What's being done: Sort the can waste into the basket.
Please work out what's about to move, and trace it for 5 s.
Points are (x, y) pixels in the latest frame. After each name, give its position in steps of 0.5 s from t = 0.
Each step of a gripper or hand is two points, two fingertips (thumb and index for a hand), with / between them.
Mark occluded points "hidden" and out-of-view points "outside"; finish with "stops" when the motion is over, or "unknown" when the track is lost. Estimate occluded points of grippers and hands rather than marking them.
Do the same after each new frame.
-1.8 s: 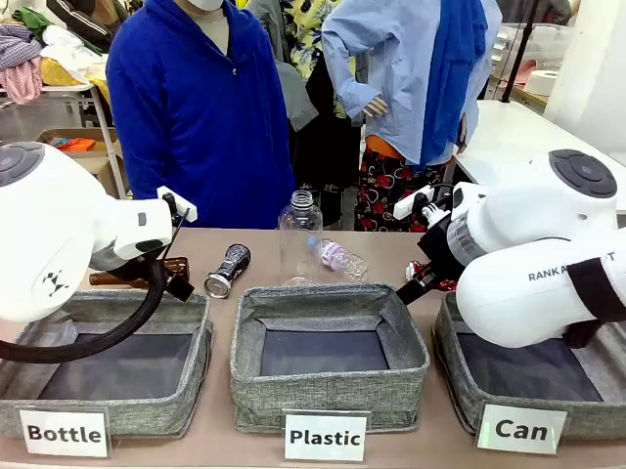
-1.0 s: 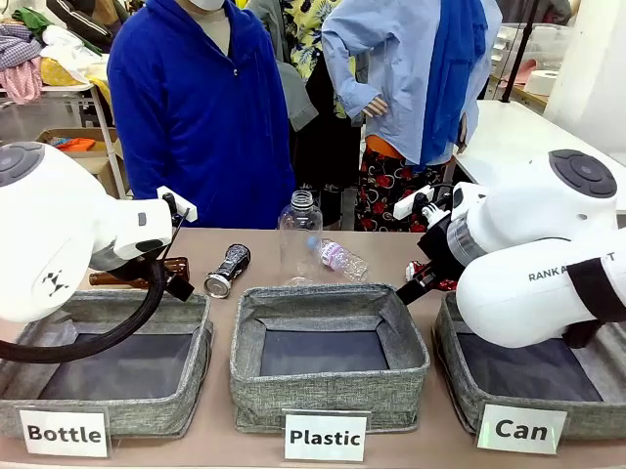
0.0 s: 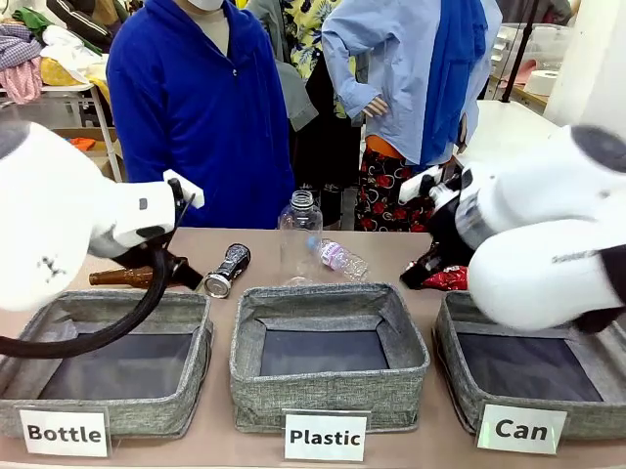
large clear plastic bottle: (300, 240) (300, 240) (300, 240) (300, 240) (300, 240) (300, 240) (302, 239) (318, 225) (315, 332) (319, 341) (320, 345)
hand on the left: outside outside outside outside outside (272, 182)/(274, 196) (309, 230)/(293, 253) (316, 208)/(327, 244) (330, 307)/(322, 356) (297, 194)/(303, 213) (275, 156)/(285, 162)
robot's left gripper: (199, 284)/(165, 261) (140, 230)/(109, 216) outside outside outside outside (113, 202)/(100, 214) outside outside (39, 181)/(39, 206) outside
robot's right gripper: (439, 254)/(404, 277) (523, 201)/(481, 199) outside outside outside stops

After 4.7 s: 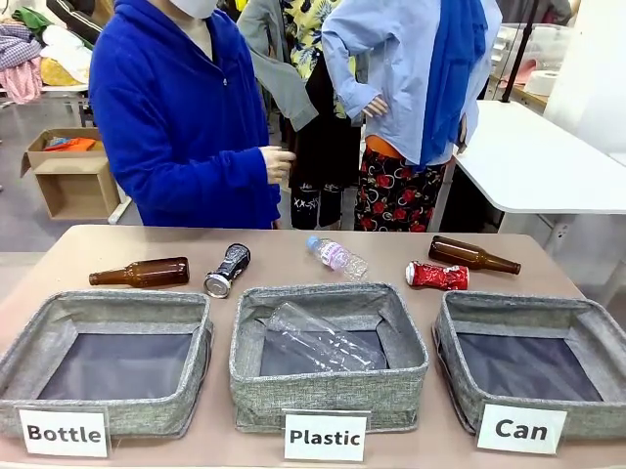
brown glass bottle: (143, 274) (143, 274) (143, 274) (143, 274) (143, 274) (131, 245) (127, 281) (127, 335) (121, 364) (108, 378) (101, 384)
hand on the left: (284, 149)/(295, 156) (269, 160)/(278, 166) (254, 170)/(261, 177) (230, 189)/(235, 199) (169, 247)/(170, 271) (150, 231)/(145, 260) (169, 223)/(163, 251) (194, 223)/(189, 248) (229, 187)/(237, 200) (244, 167)/(252, 174) (242, 166)/(250, 175)
hand on the right: (274, 230)/(277, 235) (276, 230)/(279, 235) (278, 230)/(282, 235) (281, 230)/(285, 235) (286, 230)/(290, 235) (287, 230)/(292, 236) (285, 230)/(289, 236) (281, 230)/(285, 236) (278, 230)/(282, 235) stops
robot's left gripper: outside outside (140, 206)/(118, 213) (189, 252)/(163, 246) outside/(25, 216) outside outside outside outside (83, 216)/(64, 219) (215, 251)/(182, 243)

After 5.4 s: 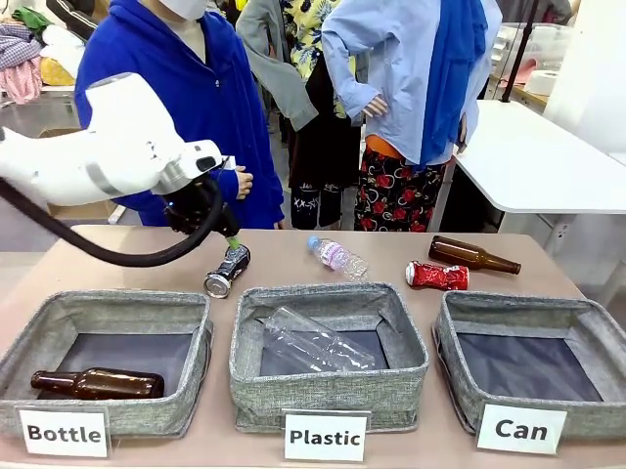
crushed black can: (227, 271) (227, 271) (227, 271) (224, 269) (168, 258) (100, 244) (63, 232) hidden hidden hidden (15, 200)
brown glass bottle: (471, 255) (471, 255) (471, 255) (474, 255) (412, 231) (334, 201) (263, 190) (153, 275) (119, 340) (112, 353) (111, 354)
hand on the left: (246, 167)/(252, 177) (262, 168)/(268, 178) (273, 174)/(278, 184) (276, 178)/(281, 190) (281, 176)/(287, 193) (287, 171)/(293, 196) (264, 176)/(271, 205) (155, 255)/(136, 287) (123, 306)/(106, 328) (232, 198)/(233, 208) (244, 167)/(250, 177)
hand on the right: (277, 230)/(281, 235) (324, 228)/(335, 231) (409, 232)/(429, 235) (439, 249)/(464, 240) (386, 225)/(409, 223) (318, 189)/(336, 200) (287, 207)/(298, 216) outside outside (273, 228)/(276, 234) outside
robot's left gripper: (235, 249)/(201, 245) (244, 263)/(210, 258) (234, 277)/(228, 275) (232, 275)/(226, 274) (219, 251)/(205, 246) (139, 248)/(132, 238) (78, 244)/(75, 235) outside outside outside outside

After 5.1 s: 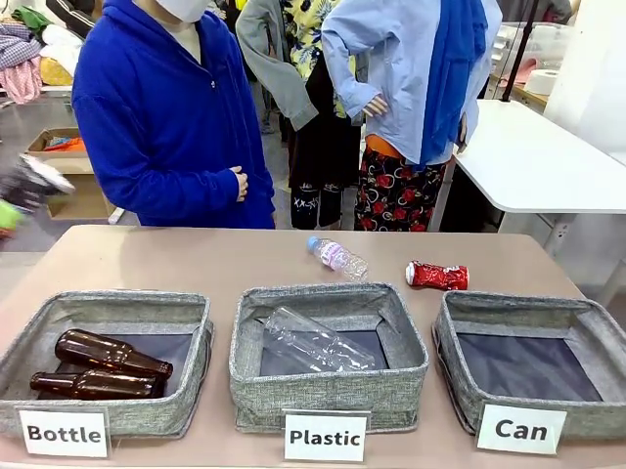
crushed black can: (15, 200) (262, 249) (444, 273) (516, 283) (533, 294) (545, 326) (558, 358) (560, 364) stops
small water bottle with blue cap: (337, 258) (337, 258) (337, 258) (337, 258) (333, 263) (311, 286) (289, 310) (278, 353) (281, 358) stops
hand on the left: (241, 167)/(246, 177) (246, 171)/(255, 181) outside outside (328, 254)/(331, 273) (305, 266)/(301, 291) (281, 279)/(270, 309) (287, 302)/(268, 327) outside outside (243, 165)/(249, 175)
robot's left gripper: (4, 220)/(18, 214) (260, 267)/(261, 254) (459, 298)/(452, 279) (523, 304)/(518, 283) (536, 306)/(528, 286) (543, 309)/(529, 274) (550, 314)/(529, 264) (549, 309)/(526, 260) (549, 309)/(525, 260) (500, 269)/(476, 223) (318, 172)/(289, 154)
robot's right gripper: outside outside outside outside outside outside outside outside outside outside (611, 282)/(619, 240)

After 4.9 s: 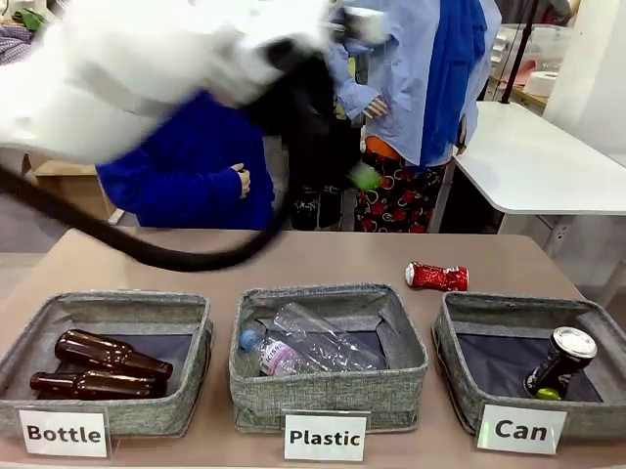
hand on the left: (243, 164)/(248, 175) (244, 166)/(249, 176) (256, 165)/(260, 175) outside outside outside outside outside outside outside outside
robot's left gripper: (375, 187)/(345, 163) (90, 204)/(81, 206) outside/(9, 278) outside/(5, 272) stops
robot's right gripper: outside (512, 289)/(517, 249) (515, 237)/(527, 193) (504, 237)/(517, 194) (505, 238)/(518, 194) (504, 240)/(514, 198) (478, 234)/(451, 225) (487, 238)/(454, 239) (468, 242)/(451, 251) (451, 239)/(465, 259) (445, 232)/(463, 255)

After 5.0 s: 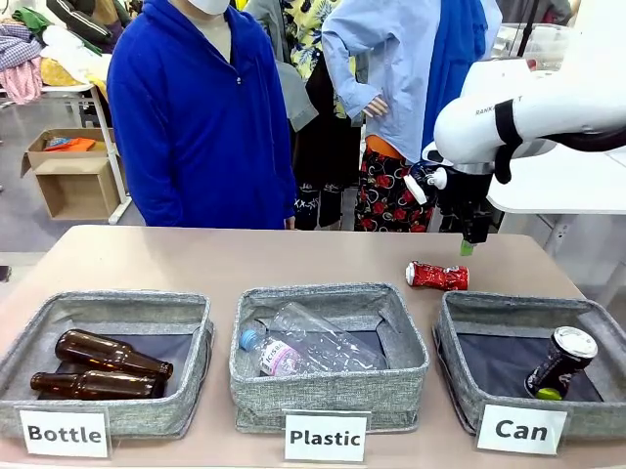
crushed red can: (437, 277) (437, 277) (437, 277) (437, 277) (439, 272) (457, 246) (485, 240) (524, 278) (533, 294) (520, 322) (506, 350)
robot's right gripper: (445, 232)/(463, 255) (429, 254)/(437, 277) (428, 273)/(432, 294) (431, 286)/(432, 288) (433, 285)/(434, 288) (445, 264)/(445, 264) (477, 269)/(477, 269) (525, 313)/(525, 313) (521, 310)/(541, 326) (515, 304)/(546, 328) (501, 300)/(531, 324)

